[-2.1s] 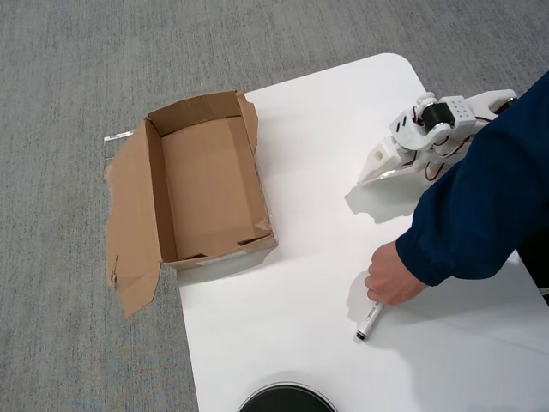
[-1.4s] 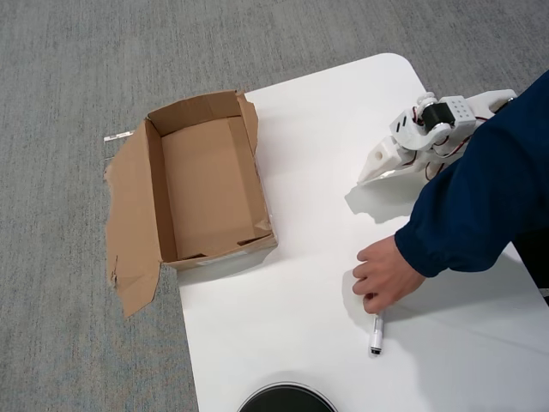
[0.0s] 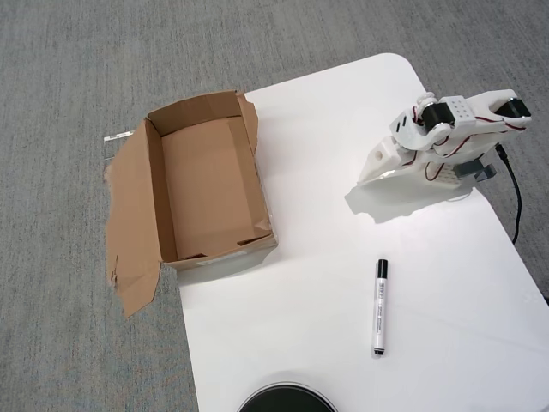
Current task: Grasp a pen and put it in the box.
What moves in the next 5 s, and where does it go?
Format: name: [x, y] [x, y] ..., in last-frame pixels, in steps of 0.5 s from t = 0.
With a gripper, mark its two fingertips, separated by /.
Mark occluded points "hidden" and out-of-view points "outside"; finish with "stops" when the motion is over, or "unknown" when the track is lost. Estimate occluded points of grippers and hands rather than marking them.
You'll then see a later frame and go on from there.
gripper: [363, 180]/[363, 180] [363, 180]/[363, 180] [363, 180]/[363, 180] [363, 180]/[363, 180] [367, 192]/[368, 192] [386, 200]/[386, 199] [382, 211]/[383, 211] [382, 211]/[382, 211] [393, 220]/[393, 220] [406, 228]/[406, 228] [397, 224]/[397, 224]

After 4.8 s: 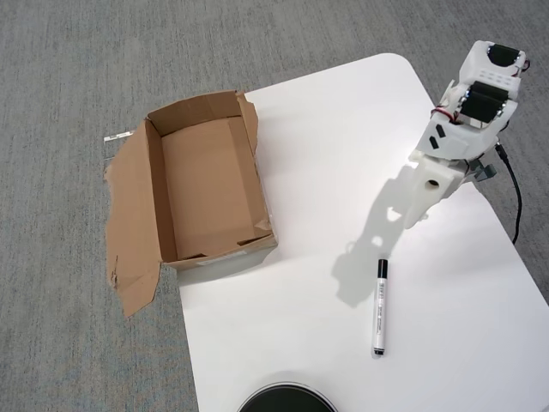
gripper: [405, 228]/[405, 228] [397, 226]/[397, 226] [398, 228]/[397, 228] [379, 261]/[378, 260] [375, 271]/[374, 271] [383, 278]/[363, 270] [399, 291]/[377, 285] [400, 304]/[379, 298] [399, 301]/[377, 296] [398, 298]/[377, 293] [400, 284]/[380, 279]

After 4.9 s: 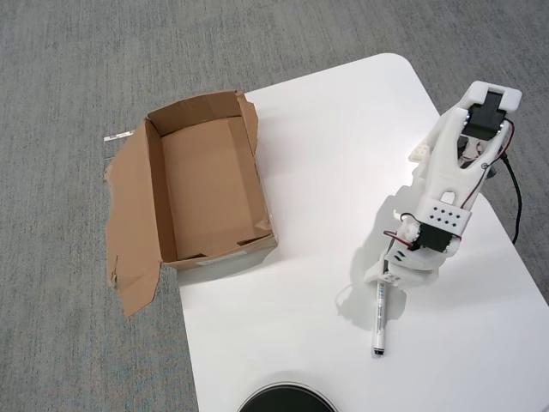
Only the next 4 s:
white marker with black cap: [381, 306] [381, 306] [388, 309] [392, 314] [369, 321] [300, 294] [234, 240] [192, 184] [173, 166]
gripper: [399, 287]/[379, 283] [402, 275]/[383, 270] [402, 274]/[396, 273] [403, 274]/[400, 273] [393, 299]/[388, 298] [349, 296]/[345, 294] [265, 224]/[262, 221] [226, 161]/[225, 158] [213, 180]/[212, 177]

